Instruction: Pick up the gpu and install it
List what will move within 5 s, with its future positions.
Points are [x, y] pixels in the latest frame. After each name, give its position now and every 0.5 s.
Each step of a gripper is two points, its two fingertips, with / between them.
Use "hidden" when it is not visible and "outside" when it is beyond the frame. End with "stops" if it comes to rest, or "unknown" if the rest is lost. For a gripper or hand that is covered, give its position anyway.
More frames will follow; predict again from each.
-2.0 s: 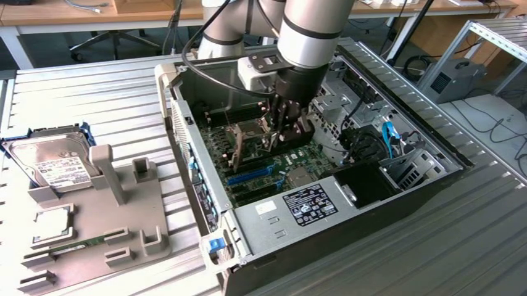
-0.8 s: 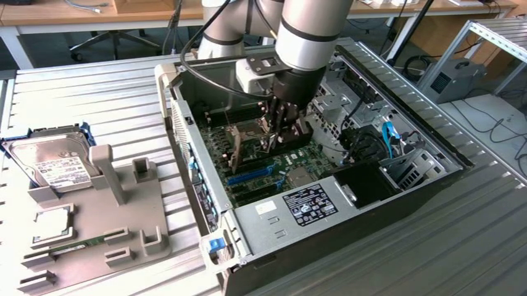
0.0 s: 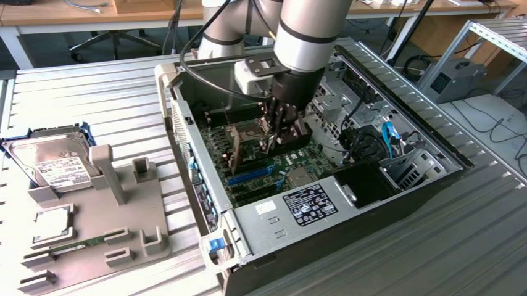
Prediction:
black graphics card: [269, 149] [269, 149] [268, 150] [267, 151] [256, 157] [250, 162] [250, 164] stops
gripper: [273, 138]/[277, 145] [273, 139]/[276, 146] [272, 140]/[276, 146] [270, 141]/[273, 147] [263, 145]/[267, 151] [250, 155]/[253, 162] [248, 160]/[252, 167] stops

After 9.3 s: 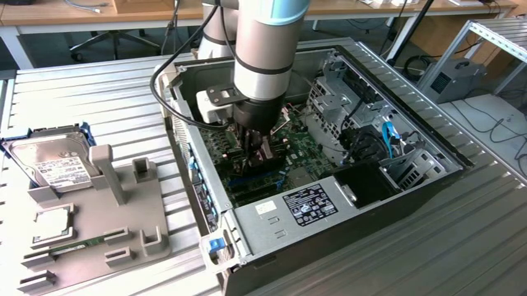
gripper: [247, 161]/[251, 168] [247, 161]/[251, 168] [247, 156]/[253, 168] [248, 149]/[255, 161] [250, 149]/[255, 158] [261, 151]/[261, 151] [266, 149]/[266, 149] [266, 149]/[266, 149] [266, 149]/[266, 149] [264, 149]/[264, 149] [259, 150]/[259, 150]

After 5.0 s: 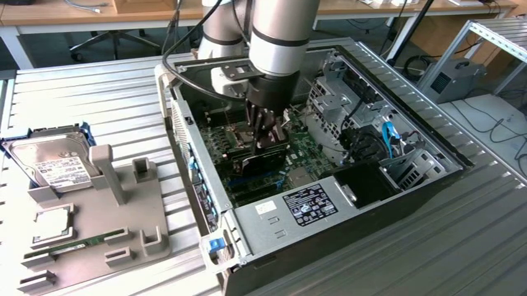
gripper: [259, 150]/[259, 150] [254, 153]/[254, 154] stops

